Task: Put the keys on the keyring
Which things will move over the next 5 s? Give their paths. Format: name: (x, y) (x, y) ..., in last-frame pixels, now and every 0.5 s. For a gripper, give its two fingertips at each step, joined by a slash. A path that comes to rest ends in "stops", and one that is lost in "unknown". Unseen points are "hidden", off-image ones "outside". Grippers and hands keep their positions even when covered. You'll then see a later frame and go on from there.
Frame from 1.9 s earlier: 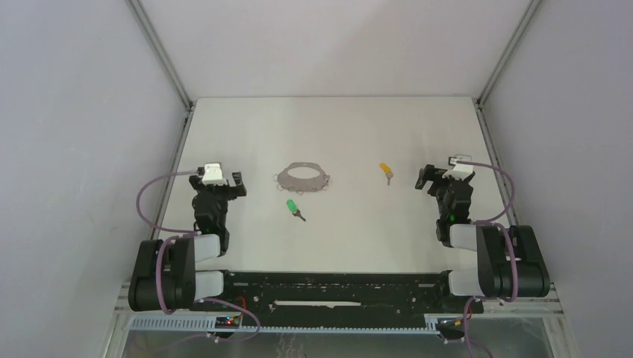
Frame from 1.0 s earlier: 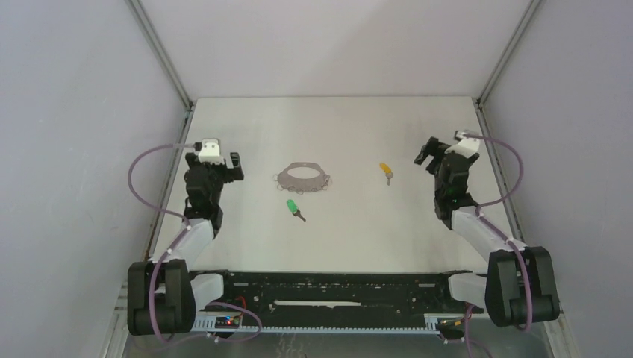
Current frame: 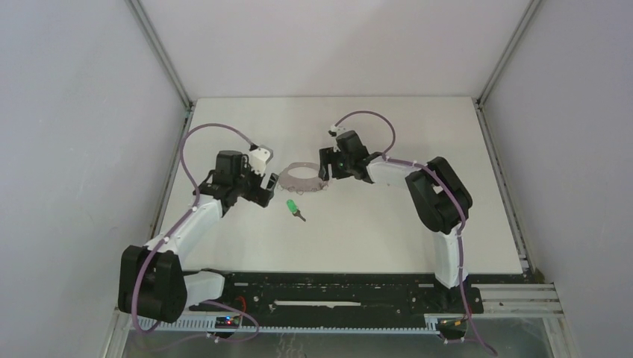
flat metal keyring plate with small rings: (303, 178) (303, 178) (302, 177) (303, 178) (304, 181) (302, 183) (302, 183) (302, 183) (310, 177) (317, 174) (320, 188)
robot's left gripper: (250, 181)/(272, 194) (251, 178)/(272, 190) (252, 181)/(270, 191) (257, 176)/(269, 187) (267, 175)/(277, 194) (289, 170)/(297, 198) (294, 176)/(299, 203) (299, 186)/(299, 188) (302, 178)/(302, 178) (301, 170)/(301, 170) (301, 183)/(301, 183)
robot's right gripper: (320, 175)/(338, 171) (321, 177)/(333, 173) (325, 179)/(330, 177) (328, 183)/(328, 183) (319, 182)/(319, 182) (313, 181)/(313, 181) (304, 186)/(304, 186) (303, 185)/(303, 185) (312, 170)/(318, 165) (341, 176)/(347, 160) (334, 204)/(334, 187)

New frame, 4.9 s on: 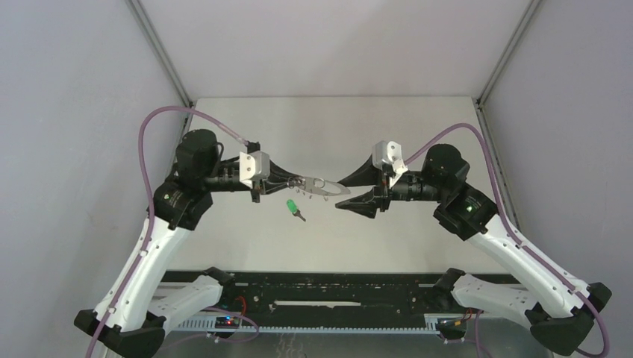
flat metal keyring plate with small rings: (320, 187) (320, 194) (316, 191) (314, 196) (313, 196) (312, 196) (312, 196) (311, 197) (310, 198) (312, 204) (342, 231)
robot's left gripper: (301, 182)/(301, 182) (297, 169)/(299, 195) (284, 166)/(294, 194) (300, 164)/(304, 182) (305, 170)/(306, 179) (306, 173)/(307, 177) (304, 173)/(305, 174) (305, 178)/(305, 178) (303, 178)/(303, 178) (306, 181)/(306, 181) (309, 186)/(309, 186)
robot's right gripper: (335, 204)/(336, 185) (329, 191)/(329, 191) (324, 185)/(324, 185) (318, 188)/(318, 188) (318, 188)/(318, 188) (317, 190)/(317, 190) (316, 191)/(316, 191) (316, 193)/(316, 193) (314, 193)/(314, 193) (309, 203)/(312, 199) (326, 200)/(329, 193)

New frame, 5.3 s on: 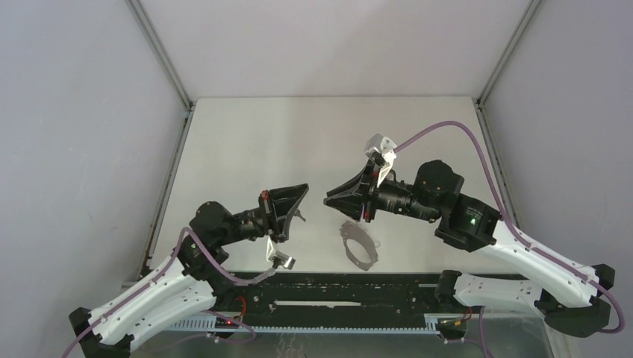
flat metal keyring plate with small rings: (359, 245) (357, 254) hidden (356, 256) hidden hidden (350, 247) (333, 247) (314, 249) stops
robot's left gripper: (309, 187)/(309, 187) (290, 168)/(295, 184) (288, 184)/(292, 203) (288, 193)/(291, 212) (288, 194)/(291, 212) (288, 194)/(291, 213) (291, 205)/(292, 233) (301, 224)/(298, 241) (306, 230)/(303, 245) (308, 221)/(307, 235) (308, 228)/(307, 231)
robot's right gripper: (325, 199)/(328, 193) (338, 245)/(352, 232) (329, 269)/(339, 255) (325, 254)/(331, 243) (327, 255)/(332, 247) (329, 248)/(329, 248) (327, 232)/(327, 232) (321, 237)/(321, 237) (315, 235)/(315, 235) (312, 229)/(312, 229) (310, 229)/(310, 229)

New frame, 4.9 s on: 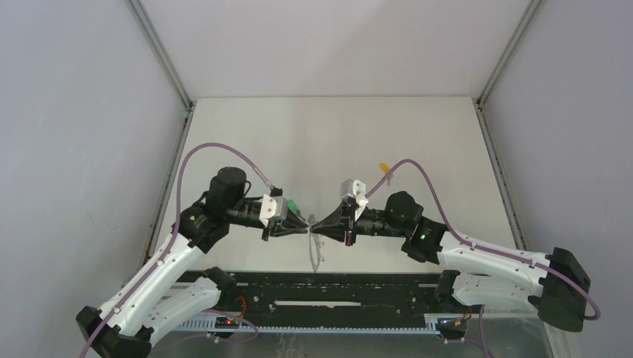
flat metal keyring plate with small rings: (315, 244) (310, 244) (305, 243) (304, 238) (312, 237) (310, 231) (303, 237) (303, 236) (308, 236) (320, 235) (310, 233)
robot's left gripper: (308, 228)/(307, 231) (307, 230)/(307, 230) (305, 227)/(305, 227) (305, 224)/(305, 224) (308, 221)/(308, 221) (309, 216)/(309, 216) (301, 219)/(301, 219) (301, 217)/(301, 217) (301, 219)/(301, 219) (300, 210)/(300, 227) (307, 210)/(306, 224)
robot's right gripper: (311, 228)/(311, 228) (310, 230)/(310, 229) (322, 229)/(324, 212) (323, 235)/(324, 217) (333, 235)/(333, 217) (317, 220)/(318, 206) (313, 223)/(314, 215) (304, 223)/(304, 219) (302, 220)/(302, 220) (314, 223)/(314, 223) (316, 214)/(316, 214)

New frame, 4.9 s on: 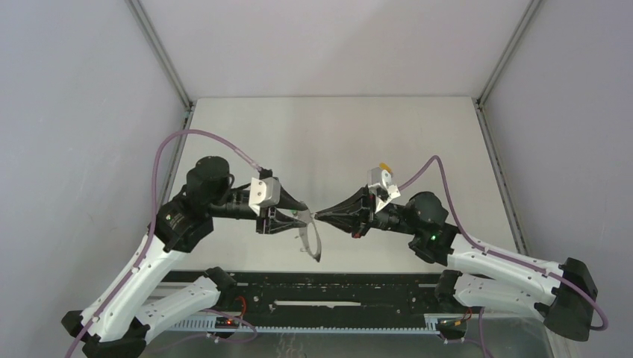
robot's left gripper: (306, 210)/(306, 224) (309, 212)/(309, 225) (311, 216)/(310, 223) (309, 219)/(309, 219) (306, 223)/(306, 223) (305, 223)/(305, 223) (305, 224)/(305, 224) (304, 224)/(302, 237) (309, 220)/(308, 230) (309, 225)/(309, 227) (309, 226)/(308, 226)
robot's right gripper: (316, 214)/(316, 214) (314, 214)/(314, 214) (310, 218)/(310, 218) (311, 224)/(312, 215) (312, 222)/(313, 207) (308, 232)/(308, 222) (305, 223)/(305, 223) stops

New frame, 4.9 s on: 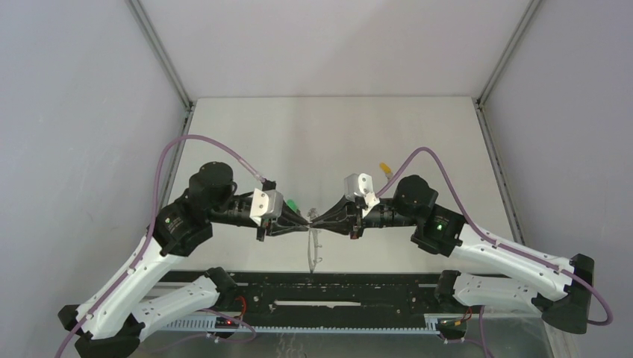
flat metal keyring plate with small rings: (314, 241) (312, 243) (312, 241) (315, 228) (315, 223) (303, 209) (301, 209) (301, 211) (299, 211) stops
robot's left gripper: (309, 225)/(308, 228) (306, 226)/(306, 226) (303, 229)/(303, 229) (310, 214)/(310, 214) (308, 208)/(308, 208) (299, 196)/(299, 196) (295, 198)/(295, 198) stops
robot's right gripper: (310, 223)/(310, 223) (309, 227)/(309, 223) (318, 223)/(320, 209) (338, 180)/(360, 164) (378, 163)/(401, 170) (373, 157)/(397, 165) (371, 169)/(386, 176) (381, 166)/(391, 173) (385, 166)/(391, 170) (388, 168)/(388, 168) (370, 182)/(370, 182)

